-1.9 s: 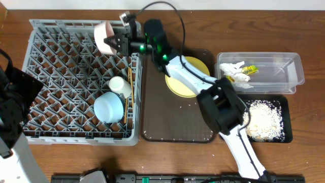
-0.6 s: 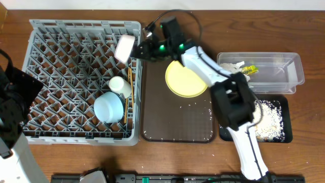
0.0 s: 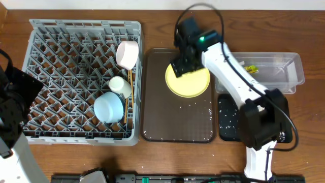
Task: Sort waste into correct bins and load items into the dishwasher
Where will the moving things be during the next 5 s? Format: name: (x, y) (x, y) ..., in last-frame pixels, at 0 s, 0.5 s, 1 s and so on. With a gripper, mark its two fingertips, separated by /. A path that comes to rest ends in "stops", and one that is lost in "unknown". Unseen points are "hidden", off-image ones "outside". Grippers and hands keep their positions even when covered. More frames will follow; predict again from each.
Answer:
yellow plate: (187, 77) (189, 78) (190, 79) (171, 75) (122, 64) (84, 55) (87, 52) (89, 49) (91, 48) (92, 48) (95, 51)
robot's right gripper: (175, 72)/(193, 66) (164, 92)/(171, 89) (169, 91)/(173, 89) (154, 70)/(154, 70) (99, 30)/(99, 30) (82, 56)/(82, 56) (84, 50)/(84, 50) (90, 44)/(90, 44) (89, 42)/(89, 42) (89, 43)/(89, 43) (92, 42)/(92, 42)

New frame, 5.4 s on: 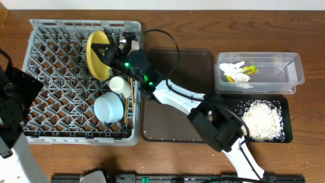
robot's right gripper: (93, 45)/(94, 46) (106, 40)/(117, 47) (176, 52)/(202, 51) (191, 65)/(217, 63) (194, 62)/(221, 57) (213, 69)/(244, 53) (232, 100)/(263, 90) (233, 103)/(262, 97) (230, 106)/(257, 102) stops

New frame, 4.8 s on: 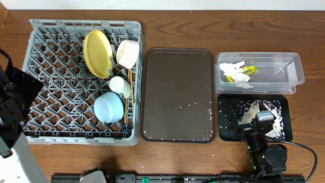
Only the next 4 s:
robot's left gripper: outside/(21, 80) (6, 134)/(33, 103) (43, 171)/(68, 147) (40, 110)/(65, 97) (67, 101)/(87, 95) (84, 107)/(102, 99) stops

